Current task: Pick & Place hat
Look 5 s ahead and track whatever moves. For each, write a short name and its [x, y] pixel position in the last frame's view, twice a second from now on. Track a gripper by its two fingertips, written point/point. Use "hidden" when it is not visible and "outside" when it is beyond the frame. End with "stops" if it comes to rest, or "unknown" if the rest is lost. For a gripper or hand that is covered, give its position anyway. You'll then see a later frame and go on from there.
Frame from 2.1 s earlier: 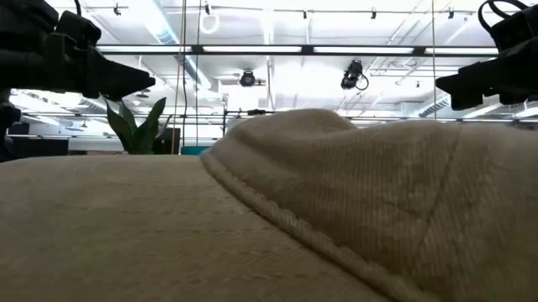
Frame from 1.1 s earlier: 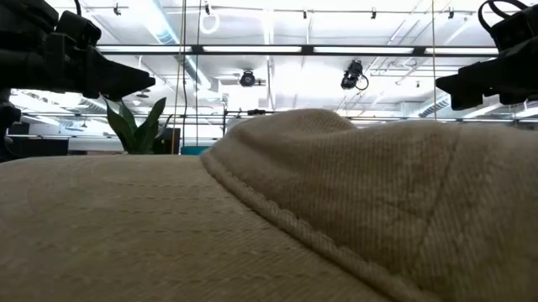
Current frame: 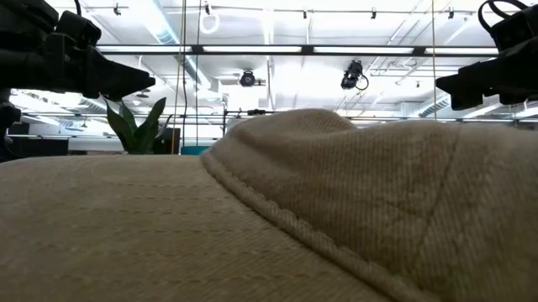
robot's right gripper: [458, 73]/[437, 82] [458, 73]/[437, 83] [458, 73]/[437, 82] [456, 74]/[435, 83] [451, 18]/[435, 27] outside outside outside [385, 39]/[377, 44] [382, 103]/[377, 97] [394, 142]/[389, 136]

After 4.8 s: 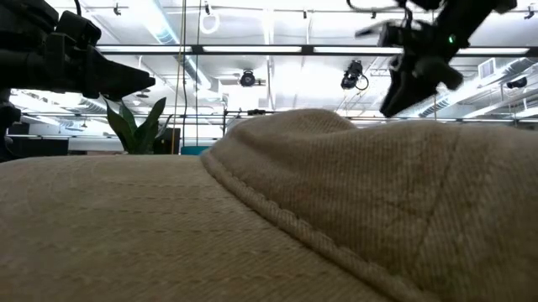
black baseball cap: hidden hidden hidden hidden [349, 105] [336, 78] [317, 63] [318, 69] [325, 129] hidden hidden
robot's right gripper: [387, 118]/[382, 114] [393, 158]/[387, 152] [393, 173]/[388, 167] [382, 157]/[382, 157] [347, 87]/[347, 87] [337, 43]/[337, 43] [309, 58]/[309, 57] [310, 63]/[310, 62] [312, 65]/[308, 62] [313, 73]/[309, 69] [317, 127]/[314, 125]

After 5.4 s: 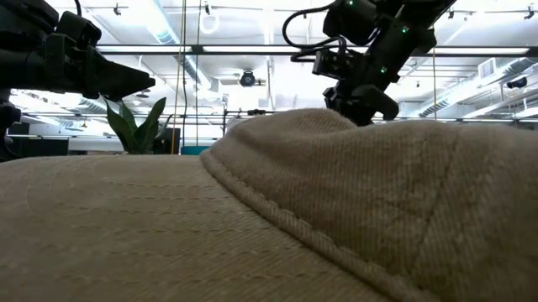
tan baseball cap: [282, 216] [282, 216] [282, 216] [282, 216] [282, 216] [282, 216] [282, 216] [282, 216] [282, 216] [279, 218] [270, 222]
robot's right gripper: [323, 146]/[318, 143] [321, 142]/[321, 142] [325, 136]/[325, 136] [323, 135]/[319, 138] [320, 100]/[314, 106] [320, 7]/[306, 17] outside outside outside [274, 42]/[242, 27] [233, 207]/[195, 171]

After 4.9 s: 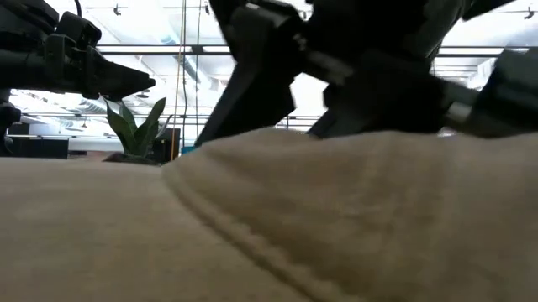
tan baseball cap: [273, 221] [262, 171] [261, 35] [275, 85] [296, 127] [290, 135] hidden hidden hidden hidden hidden
robot's right gripper: [255, 201]/[210, 162] [200, 48]/[199, 47] [252, 8]/[252, 8] [281, 85]/[281, 85] [290, 109]/[289, 109] [287, 113]/[284, 109] [286, 112]/[279, 102] [283, 126]/[285, 122] [291, 164]/[292, 161] [293, 164]/[293, 164] [301, 162]/[301, 162]

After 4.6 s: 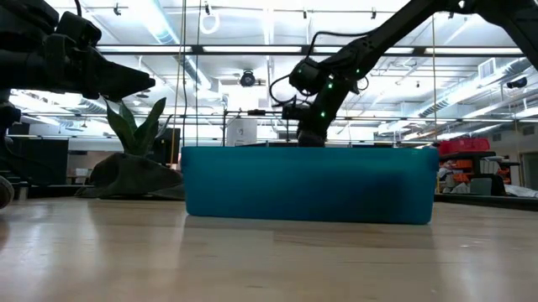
robot's right gripper: [294, 160]/[294, 160] [303, 166]/[303, 166] [294, 176]/[294, 176] [301, 184]/[300, 184] [293, 162]/[293, 158] [276, 147]/[281, 145] [281, 174]/[282, 174] [288, 165]/[288, 165] [315, 129]/[316, 129] [413, 79]/[397, 97] outside

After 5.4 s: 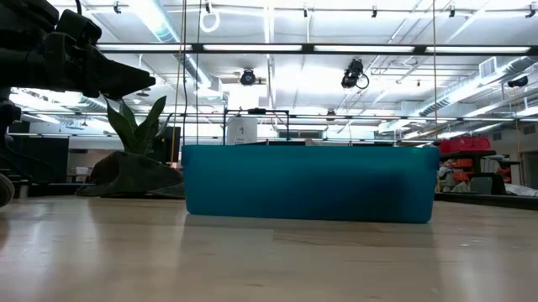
tan baseball cap: hidden hidden [464, 49] [377, 46] [307, 63] [294, 109] [288, 141] [291, 143] [291, 136] [294, 143] [294, 143]
robot's right gripper: outside outside outside outside [296, 49]/[296, 49] [289, 93]/[290, 94] [289, 131]/[290, 131] [288, 133]/[288, 133] [292, 120]/[292, 120] [295, 127]/[295, 127] [294, 126]/[297, 129]

